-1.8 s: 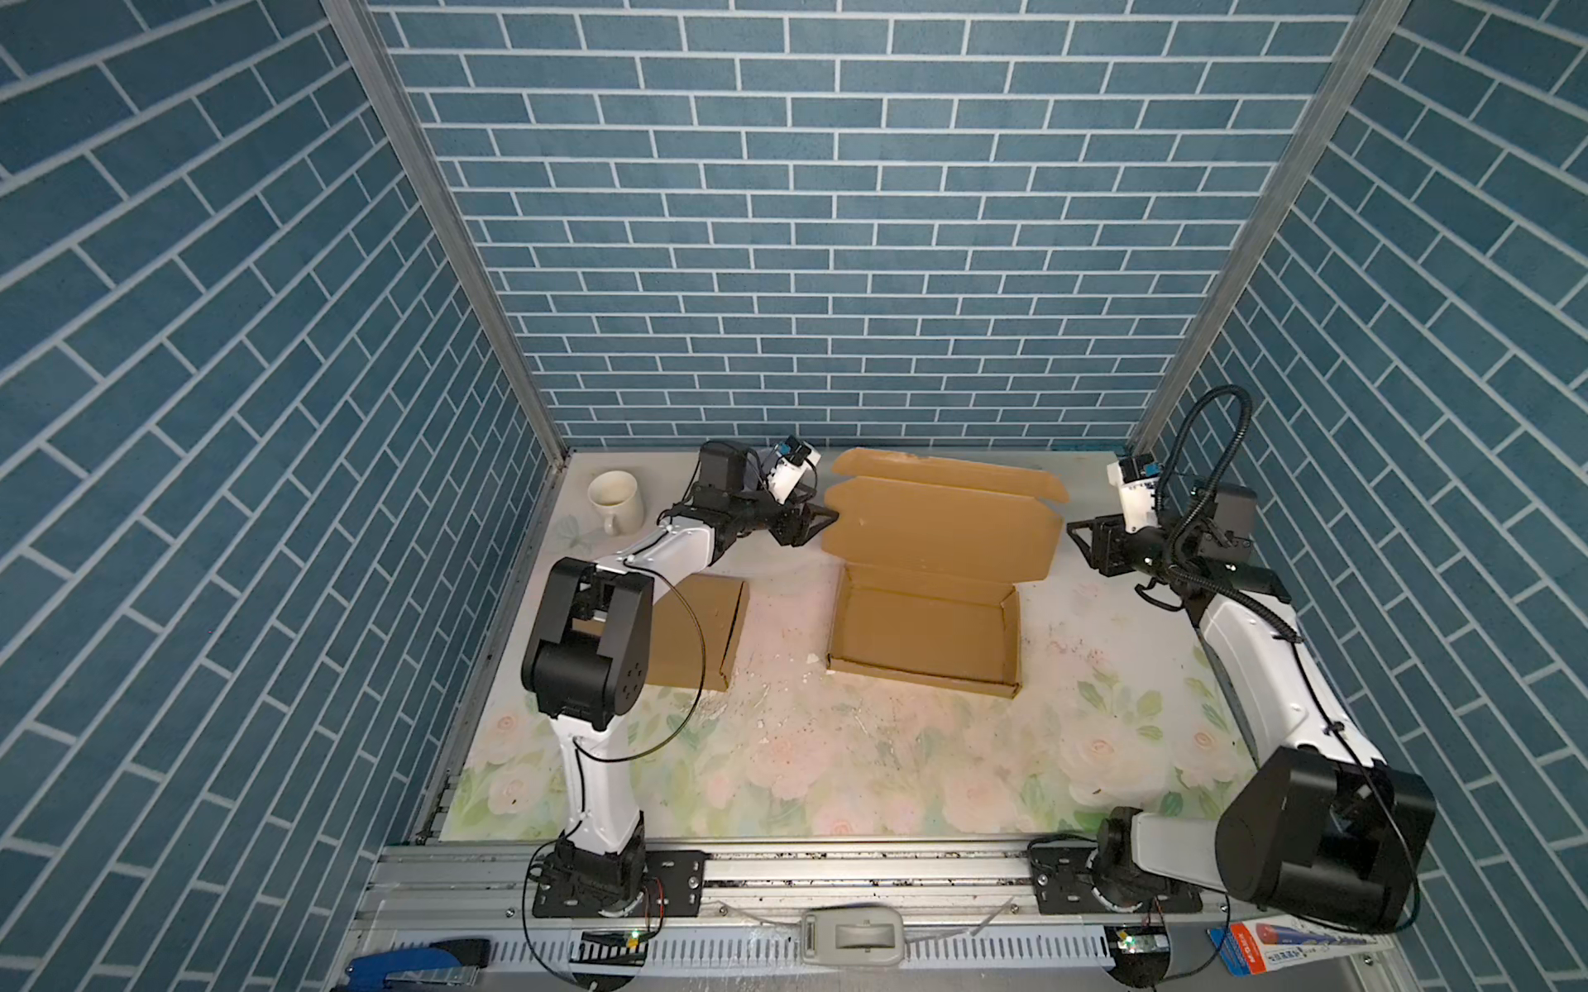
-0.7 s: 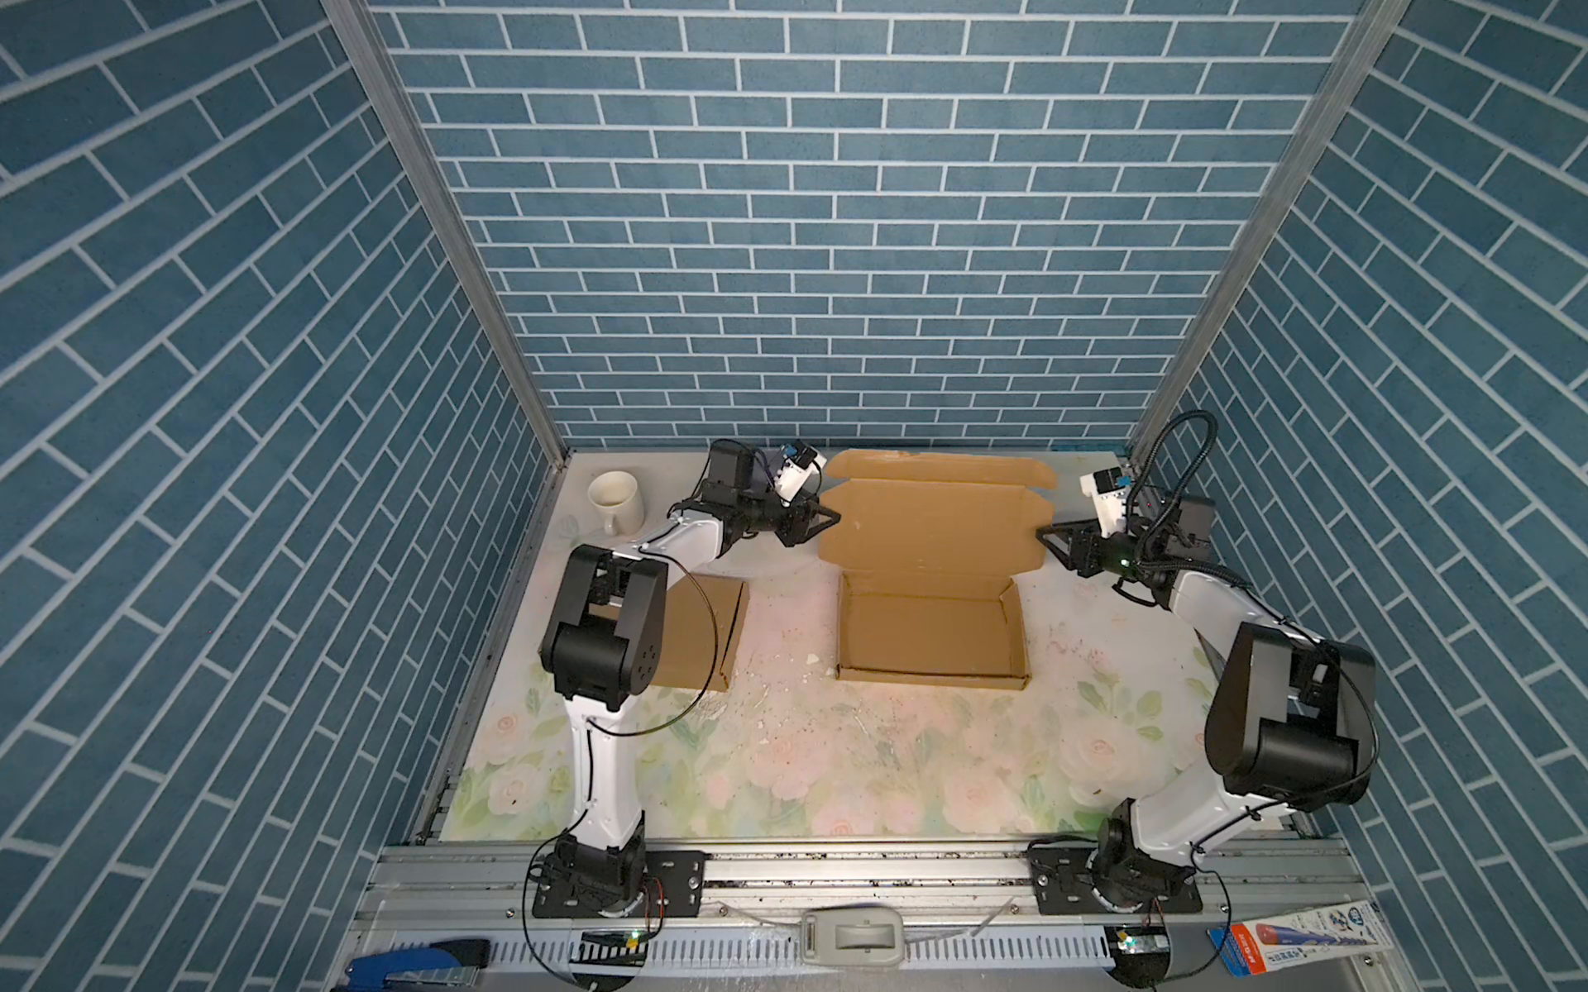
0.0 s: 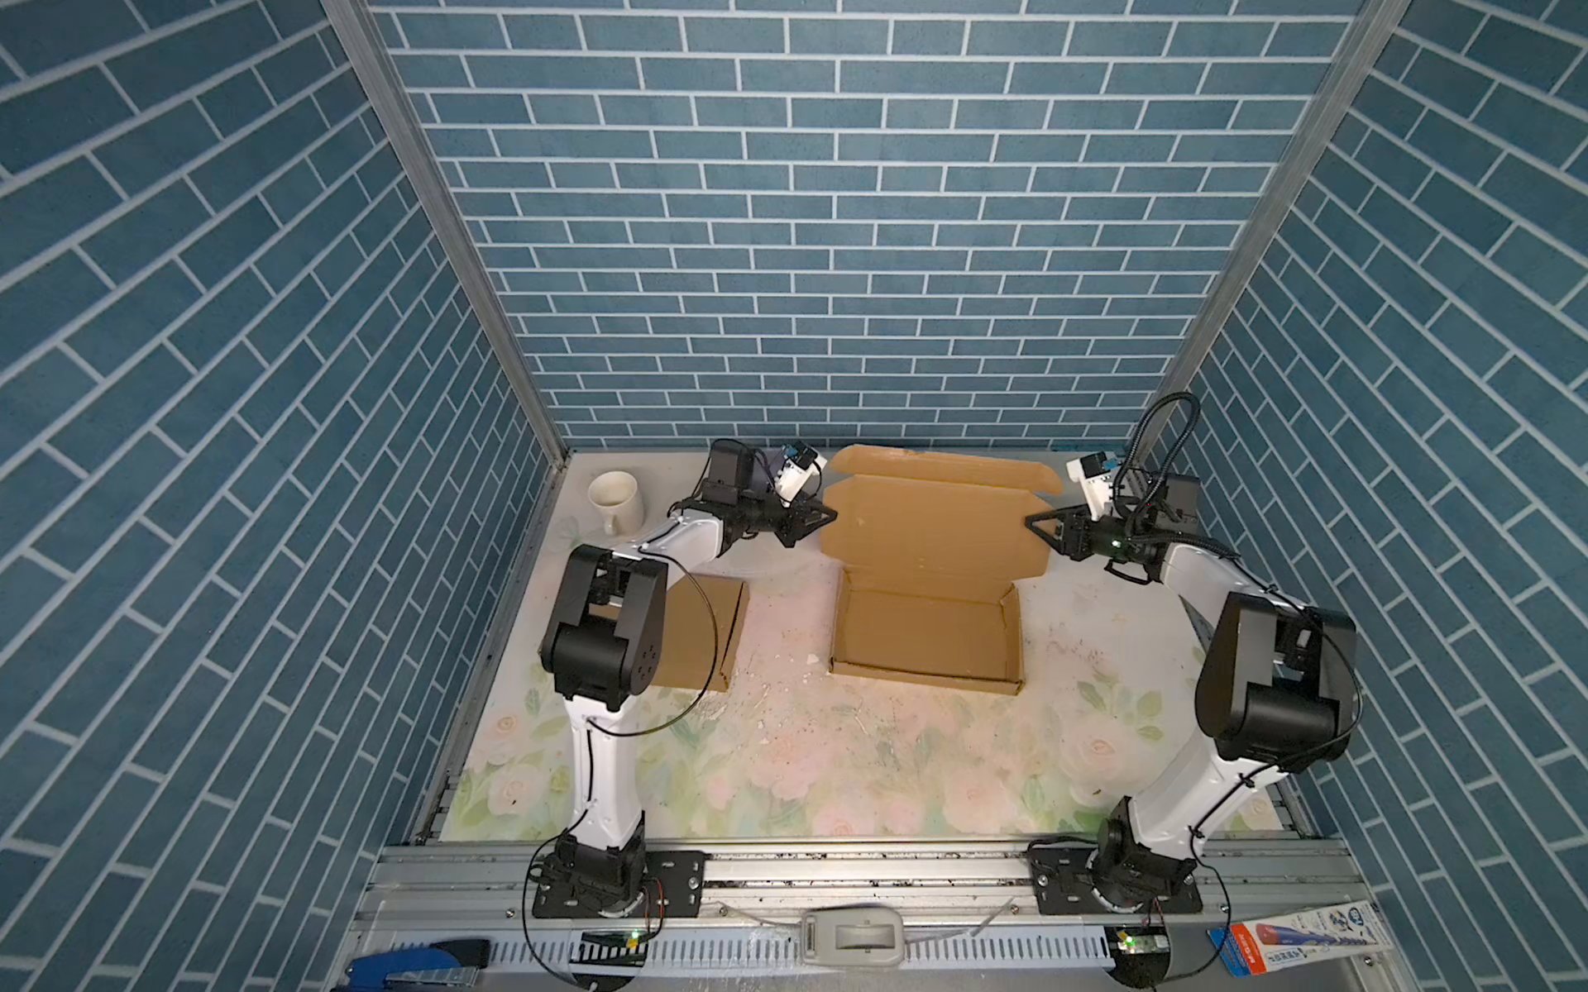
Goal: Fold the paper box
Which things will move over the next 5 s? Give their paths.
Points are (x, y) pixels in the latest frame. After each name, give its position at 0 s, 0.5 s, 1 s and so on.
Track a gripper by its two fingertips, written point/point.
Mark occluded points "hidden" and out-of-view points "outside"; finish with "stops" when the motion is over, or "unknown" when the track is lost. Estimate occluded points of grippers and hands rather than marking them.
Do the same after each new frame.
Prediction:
brown cardboard box with flaps: (933, 565) (930, 556) (923, 551) (923, 560) (925, 575) (925, 590) (926, 605) (930, 614) (930, 619) stops
robot's left gripper: (831, 510)/(835, 514) (833, 514)/(833, 514) (836, 514)/(837, 515) (845, 526)/(846, 527) (844, 545)/(845, 545) (843, 569)/(844, 569) (842, 583)/(843, 584) (842, 587)/(843, 588) (842, 590)/(843, 590) (839, 596)/(840, 597) (835, 601)/(839, 605)
robot's right gripper: (1028, 520)/(1037, 517) (1022, 519)/(1023, 519) (1016, 510)/(1016, 510) (1014, 523)/(1015, 523) (1012, 535)/(1014, 535) (1011, 547)/(1012, 547) (1000, 566)/(1011, 565) (1008, 581)/(1031, 577) (1025, 578)/(1045, 573) (999, 523)/(1013, 521) (926, 544)/(939, 541)

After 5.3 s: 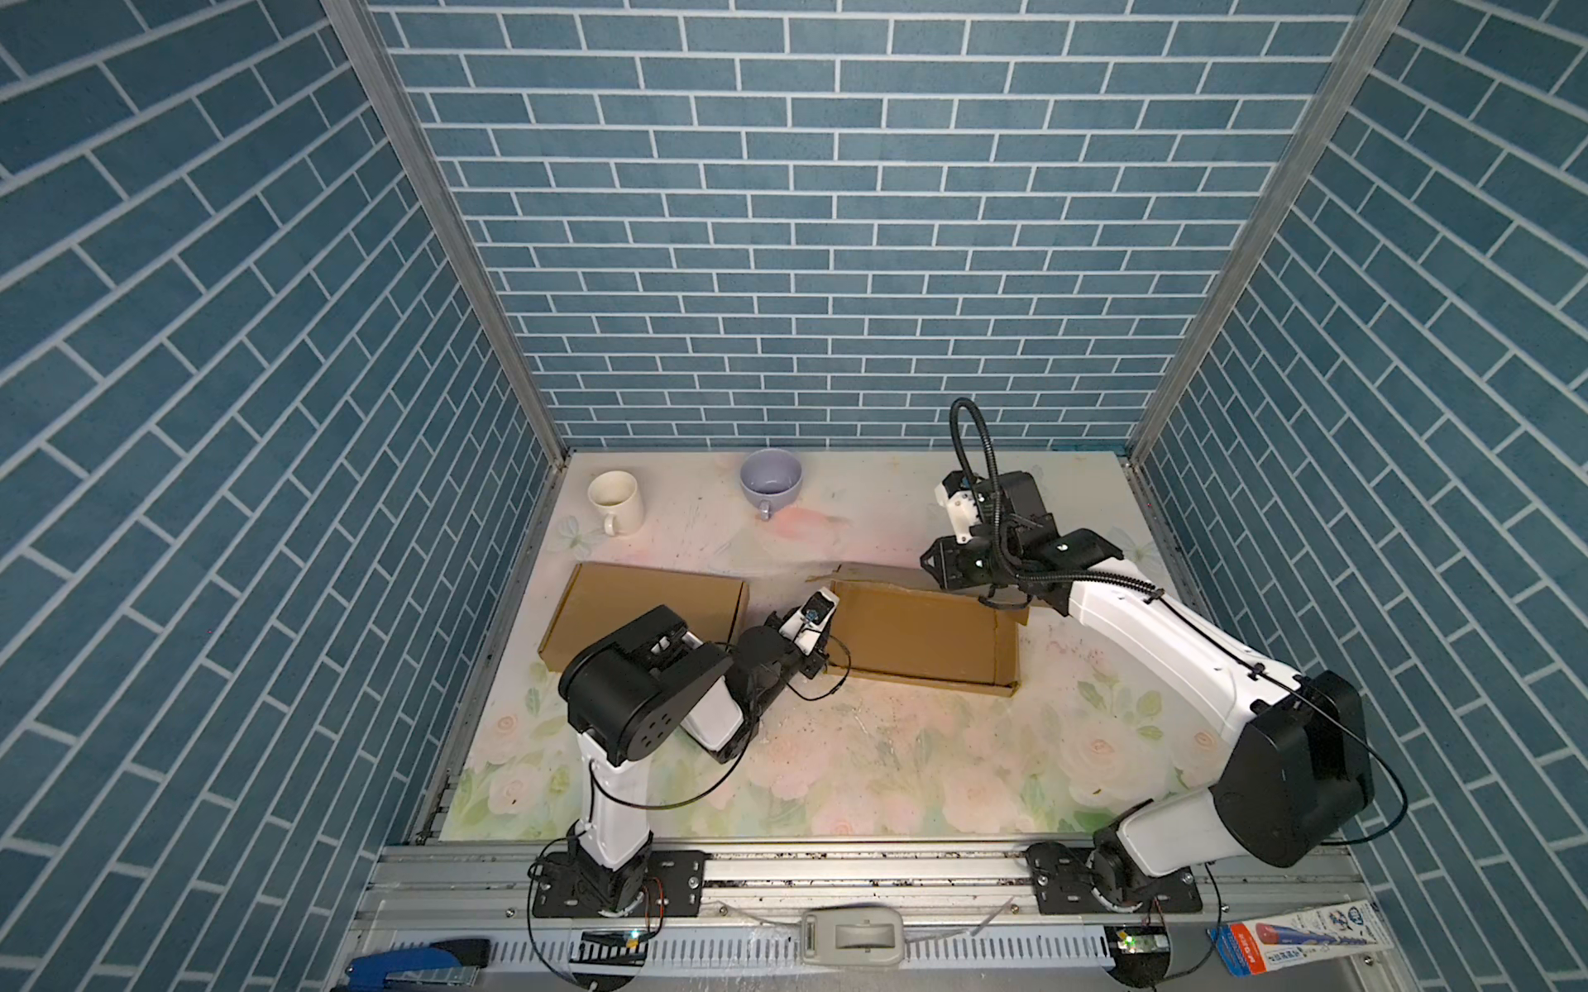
robot's left gripper: (822, 603)/(834, 613) (766, 592)/(788, 600) (778, 542)/(801, 551) (849, 611)/(862, 618) (845, 614)/(860, 621) (835, 589)/(861, 602) (818, 598)/(853, 606) (823, 616)/(850, 620) (822, 615)/(839, 615) stops
robot's right gripper: (922, 560)/(934, 558) (920, 586)/(932, 585) (923, 620)/(934, 618) (919, 618)/(930, 616) (924, 624)/(941, 622) (998, 596)/(1031, 604) (984, 638)/(1022, 655) (979, 640)/(1019, 659) (975, 635)/(1009, 664) (966, 632)/(992, 660) (954, 627)/(971, 649)

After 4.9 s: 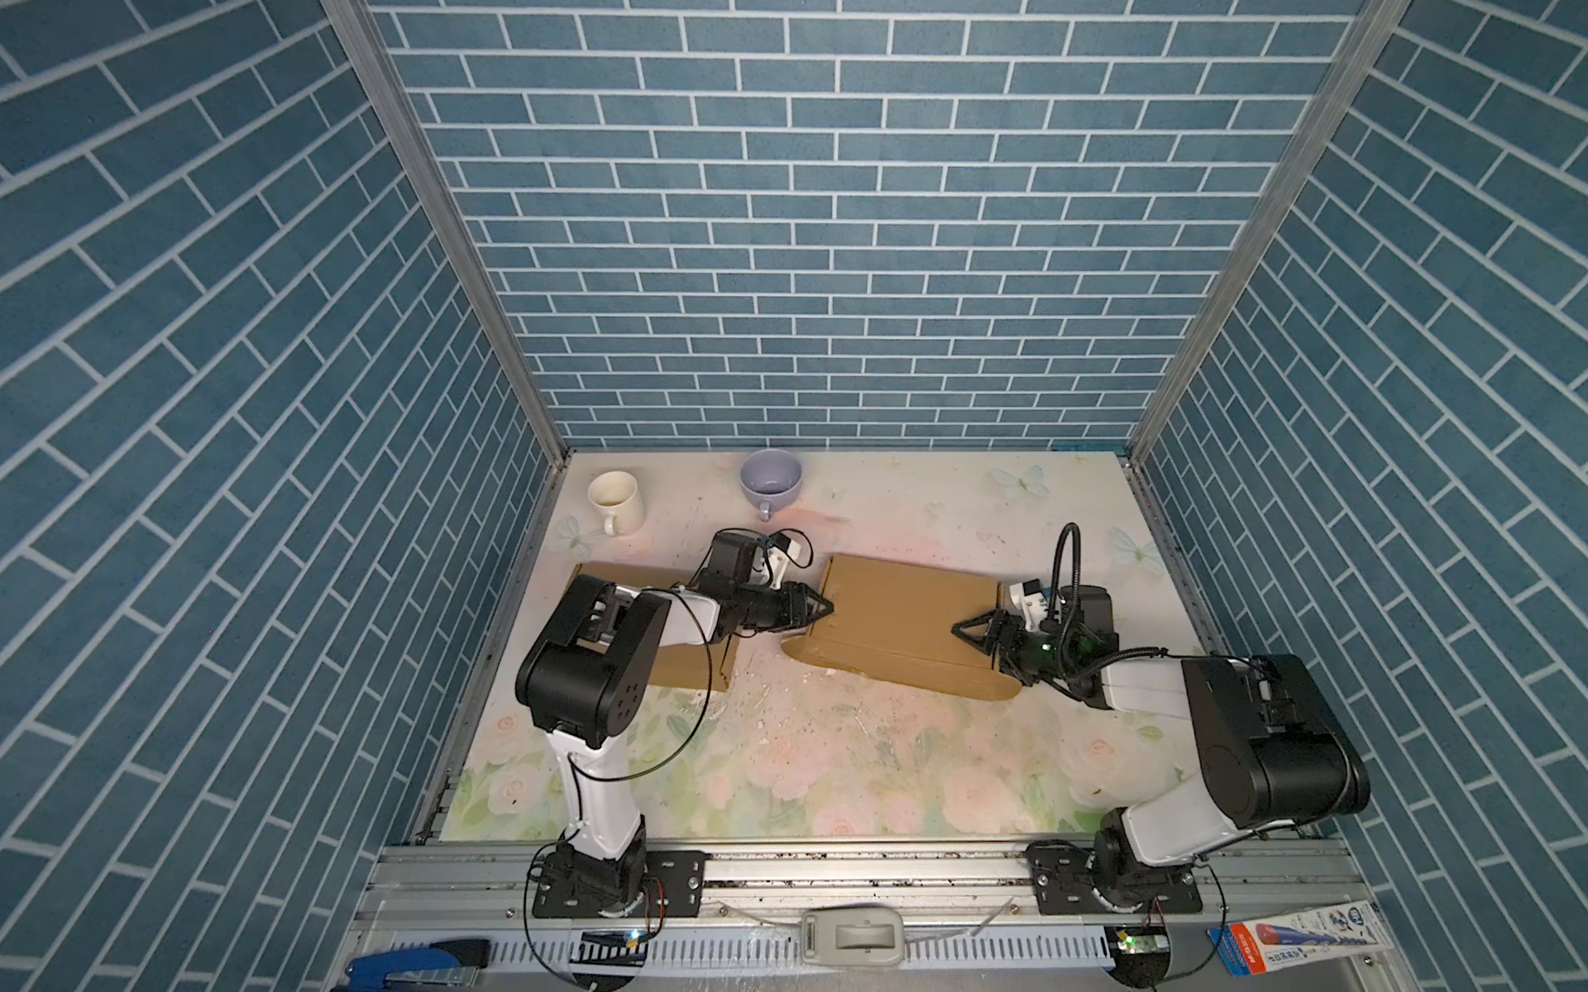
brown cardboard box with flaps: (906, 627) (902, 613) (908, 596) (905, 590) (903, 584) (903, 577) (899, 578) (882, 593) (879, 617) stops
robot's left gripper: (815, 613)/(831, 609) (794, 603)/(821, 597) (831, 559)/(864, 597) (877, 611)/(884, 665) (878, 589)/(878, 637) (884, 570)/(883, 603) (879, 580)/(877, 602) (873, 580)/(872, 603) (859, 612)/(859, 634) stops
robot's right gripper: (954, 629)/(972, 653) (956, 619)/(966, 641) (969, 599)/(975, 624) (968, 592)/(970, 620) (967, 586)/(967, 614) (969, 580)/(968, 609) (971, 568)/(968, 610) (1020, 564)/(1021, 605) (1029, 585)/(1055, 602) (972, 613)/(1002, 622) (967, 596)/(984, 602)

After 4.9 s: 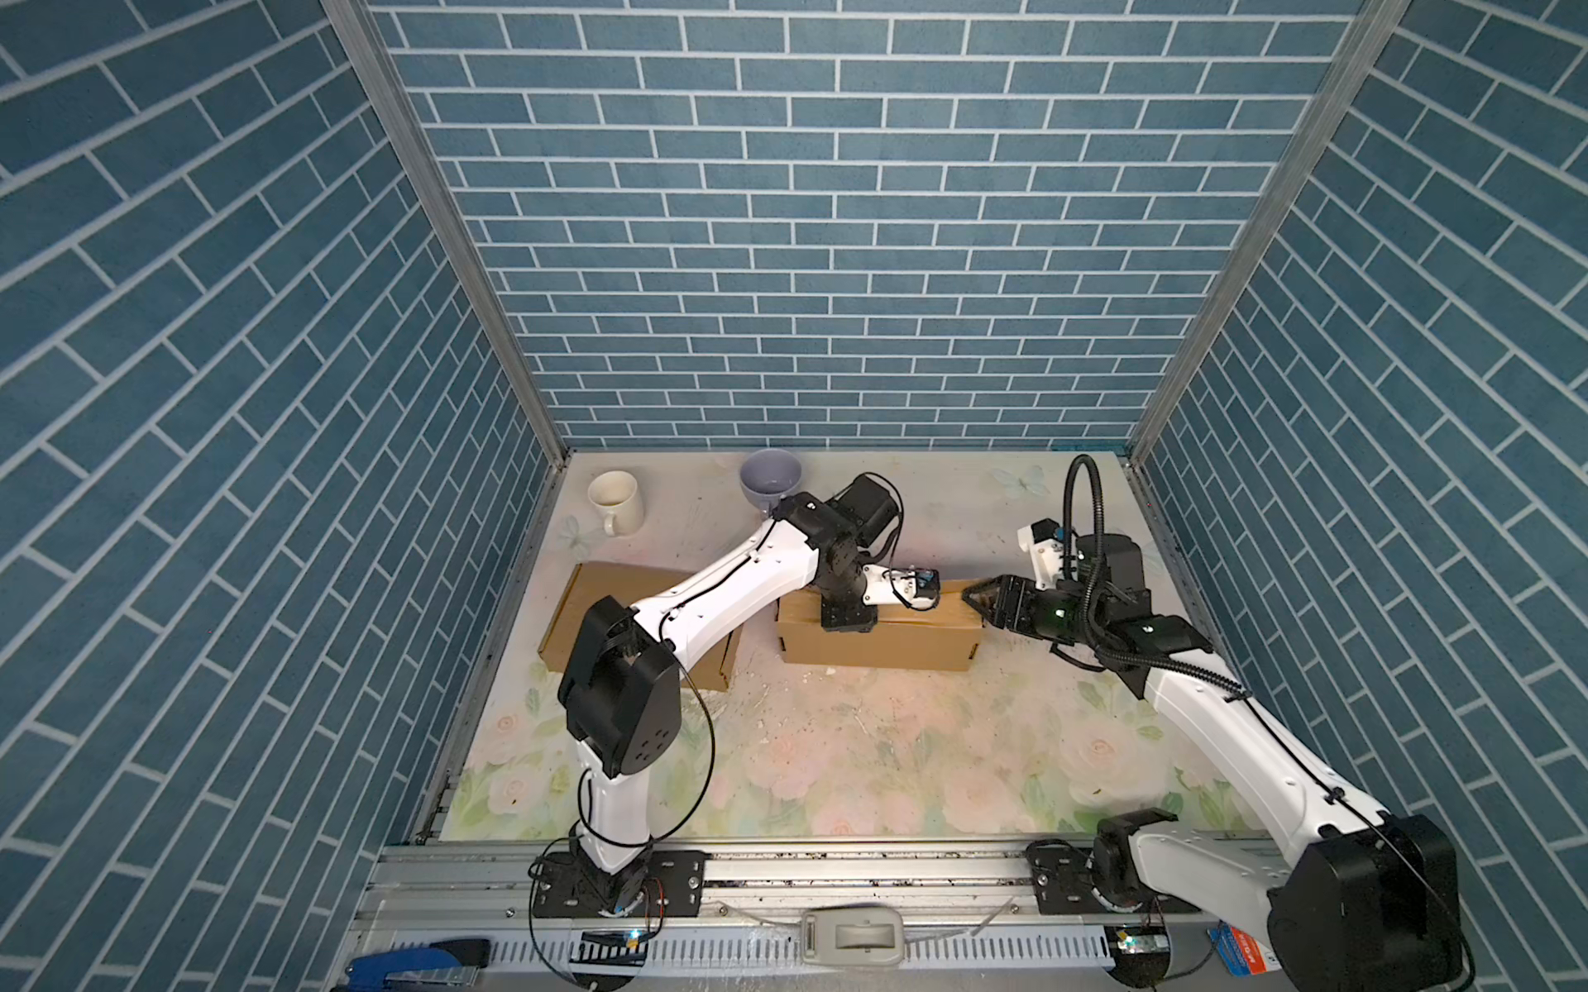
robot's right gripper: (965, 594)/(986, 602) (975, 596)/(1000, 601) (997, 597)/(1026, 585) (976, 592)/(1012, 579) (972, 598)/(1003, 590) (988, 596)/(1012, 584) (997, 598)/(1000, 596) (992, 591)/(997, 590) stops

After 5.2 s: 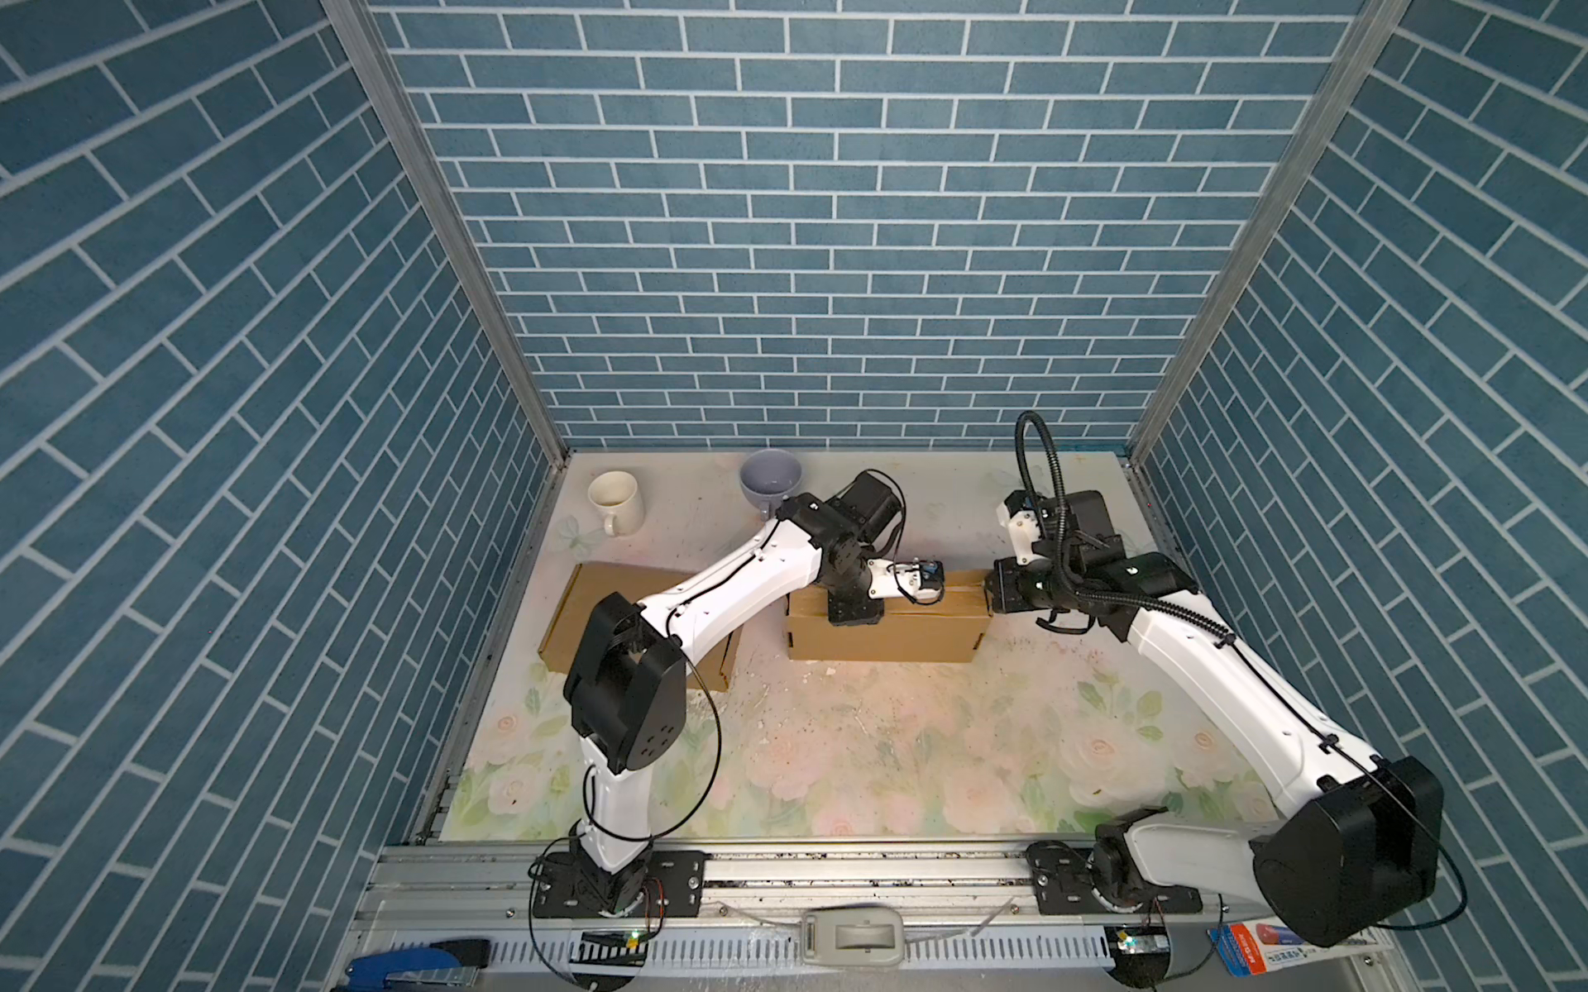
robot's left gripper: (872, 602)/(873, 622) (872, 600)/(873, 623) (871, 586)/(873, 621) (867, 574)/(870, 615) (856, 557)/(862, 601) (782, 542)/(805, 572) (774, 544)/(801, 565) (772, 556)/(798, 576) (763, 565)/(797, 579) stops

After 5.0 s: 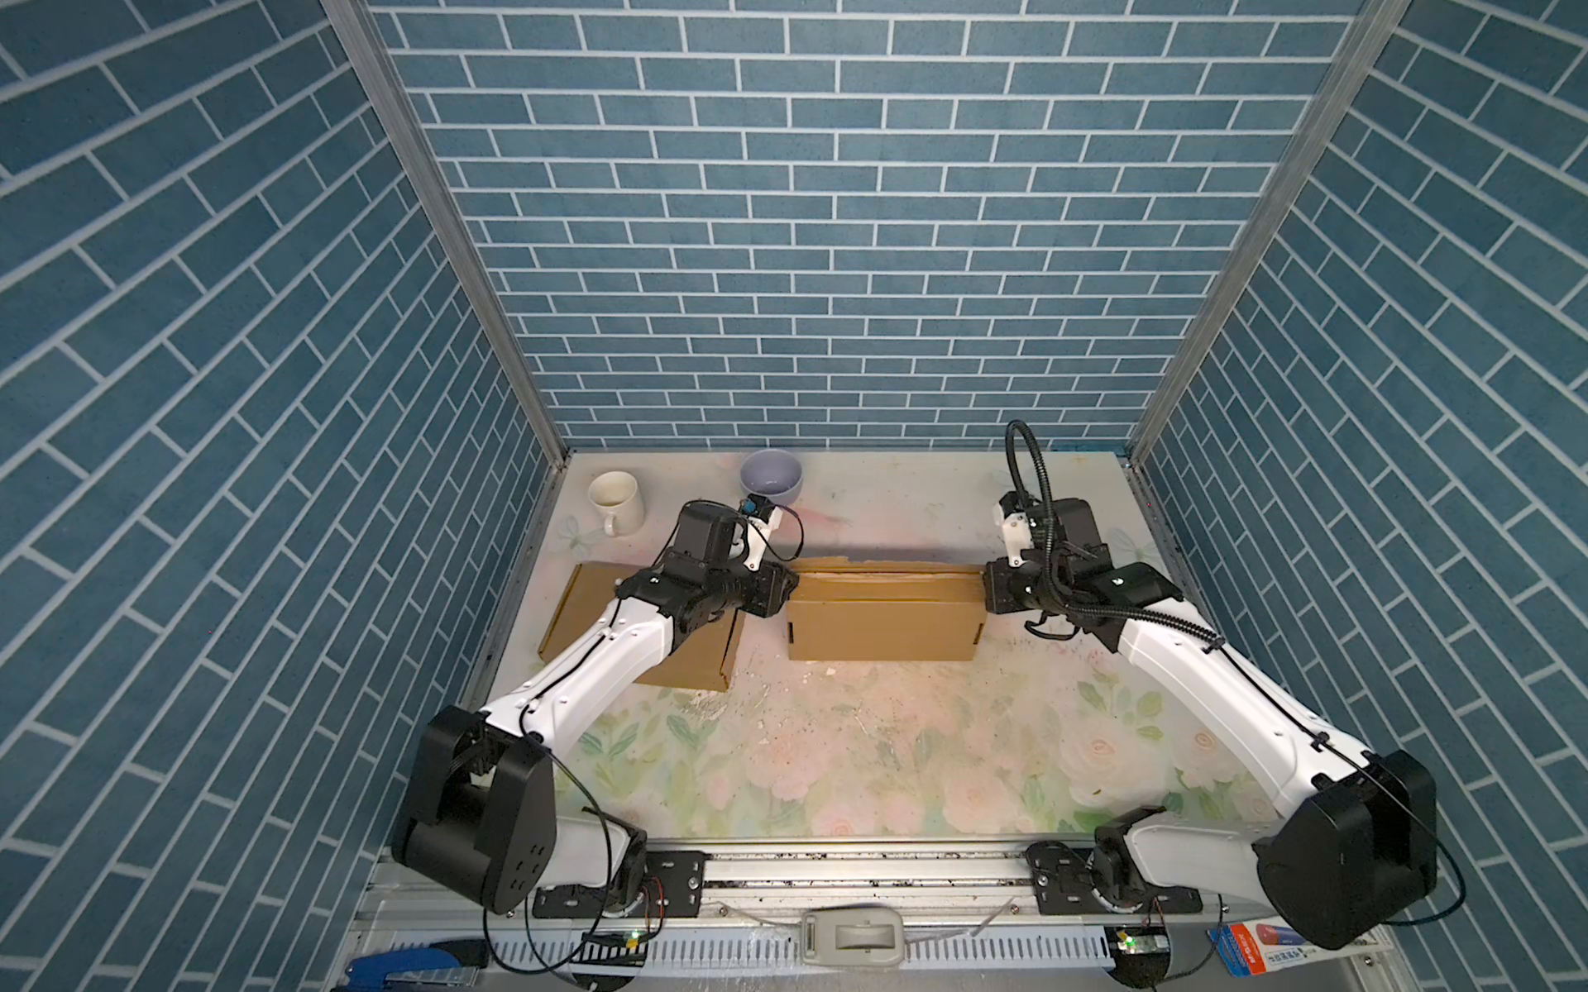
robot's left gripper: (772, 574)/(795, 581) (755, 557)/(787, 572) (767, 545)/(790, 563) (781, 554)/(788, 560) stops

